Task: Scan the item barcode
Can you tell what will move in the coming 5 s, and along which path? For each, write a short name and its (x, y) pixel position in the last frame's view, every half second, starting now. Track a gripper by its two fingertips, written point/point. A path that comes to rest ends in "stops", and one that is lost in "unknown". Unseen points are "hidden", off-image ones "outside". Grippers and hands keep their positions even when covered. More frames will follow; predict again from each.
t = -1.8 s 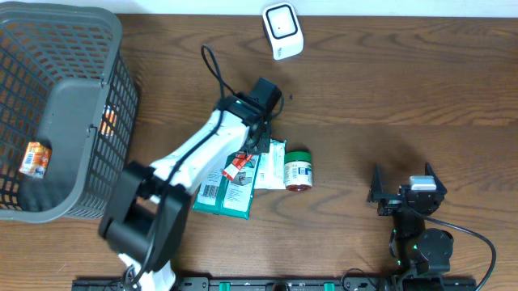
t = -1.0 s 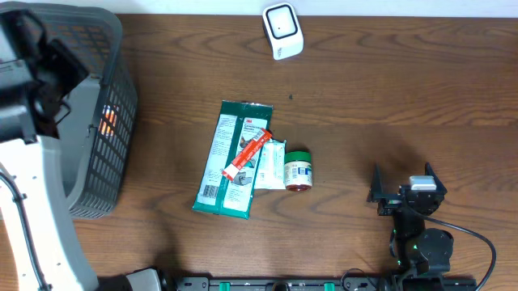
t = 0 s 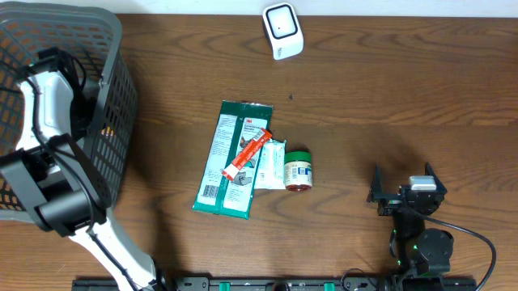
small orange tissue pack: (108, 120) hidden hidden hidden (106, 121) (106, 121) hidden hidden hidden hidden (173, 111)
robot's left gripper: (83, 153)/(112, 129) (86, 154)/(114, 131) (100, 149)/(116, 135) (86, 155)/(99, 140) (89, 139)/(109, 118) (93, 133)/(119, 113) (90, 138)/(117, 117) (88, 134)/(114, 113) (83, 127)/(101, 113) (50, 104)/(73, 82) (152, 123)/(176, 111)

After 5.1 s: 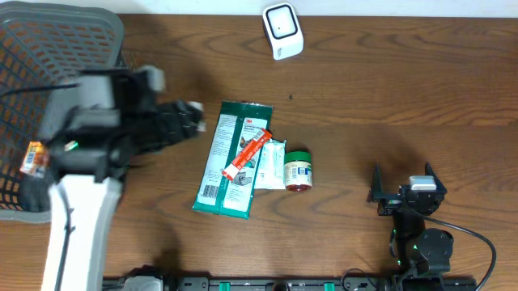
small orange tissue pack: (195, 116) (243, 121) (290, 125) hidden hidden hidden (314, 139) stops
robot's left gripper: (174, 127)/(199, 117) (221, 150)/(247, 147) (262, 143)/(286, 143) (301, 128)/(327, 133) (300, 130)/(327, 136) (296, 129)/(332, 138) (259, 103)/(299, 106) (64, 103)/(104, 72) (33, 152)/(62, 114) (17, 163)/(49, 133) (27, 162)/(59, 149)

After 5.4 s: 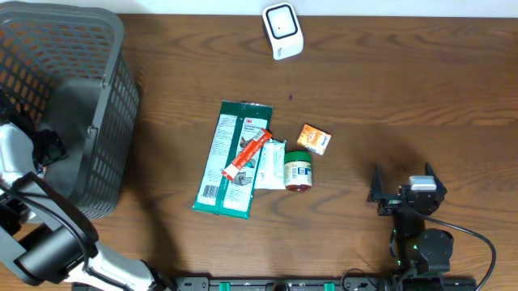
small orange tissue pack: hidden hidden hidden hidden (45, 150) (45, 150) (46, 150) (50, 149) (51, 149) hidden (165, 110)
robot's left gripper: (25, 170)/(57, 156) (28, 167)/(56, 154) (42, 162)/(57, 154) (46, 160)/(69, 145) (30, 147)/(59, 129) (29, 151)/(58, 133) (35, 156)/(62, 139) (42, 152)/(55, 144) (32, 137)/(34, 136) (35, 95)/(38, 93) (178, 125)/(180, 124)

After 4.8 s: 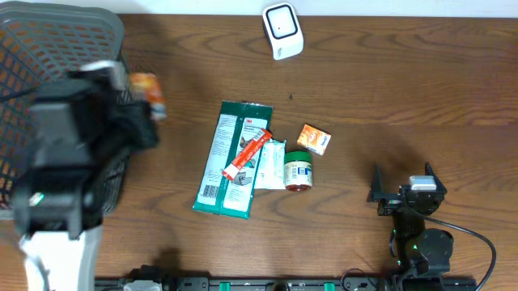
small orange tissue pack: (148, 96) (190, 130) (206, 142) (200, 141) stops
robot's left gripper: (142, 110)/(145, 110) (197, 137)/(200, 137) (203, 144)/(206, 144) (193, 145)/(196, 144) (182, 147)/(205, 146) (152, 107)/(184, 102) (107, 126)/(151, 114) (110, 125)/(153, 113) stops
robot's right gripper: (376, 165)/(422, 164) (376, 165)/(422, 164) (376, 165)/(422, 164) (376, 165)/(422, 164) (376, 165)/(422, 164) (376, 165)/(422, 164) (376, 165)/(422, 164) (376, 165)/(422, 164) (368, 167)/(412, 163) (352, 175)/(388, 167) (366, 161)/(408, 156)

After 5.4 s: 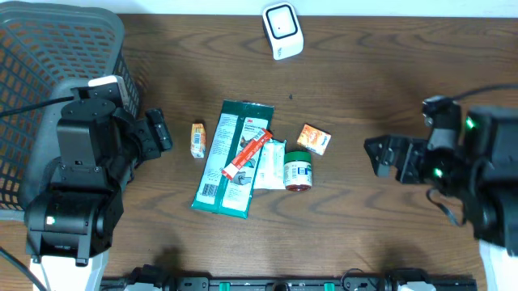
small orange tissue pack: (314, 139) (314, 139) (314, 139) (314, 140) (314, 140) (315, 144) (319, 153) (321, 156) (323, 150) (314, 130) (303, 125)
robot's right gripper: (366, 142)/(408, 147) (362, 148)/(364, 148) (342, 141)/(351, 139) (326, 139)/(330, 136) (320, 132)/(326, 128) (316, 137)/(322, 133) (325, 162)/(332, 157) (321, 155)/(333, 148) (328, 157)/(328, 157) (321, 127)/(321, 127) (308, 124)/(308, 124)

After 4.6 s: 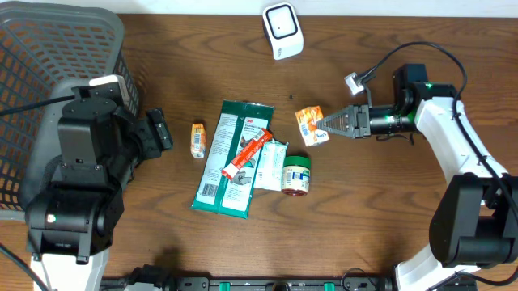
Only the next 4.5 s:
small orange tissue pack: (312, 125) (302, 126) (301, 128) (308, 129) (308, 128) (308, 127) (310, 127) (326, 132) (369, 128) (349, 51)
robot's right gripper: (318, 124)/(318, 124) (306, 125)/(306, 125) (308, 127)/(308, 127) (314, 125)/(314, 125) (314, 124)/(314, 124) (314, 124)/(314, 124) (314, 124)/(314, 124) (344, 138)/(344, 138) (379, 126)/(379, 126) (374, 58)/(374, 58)

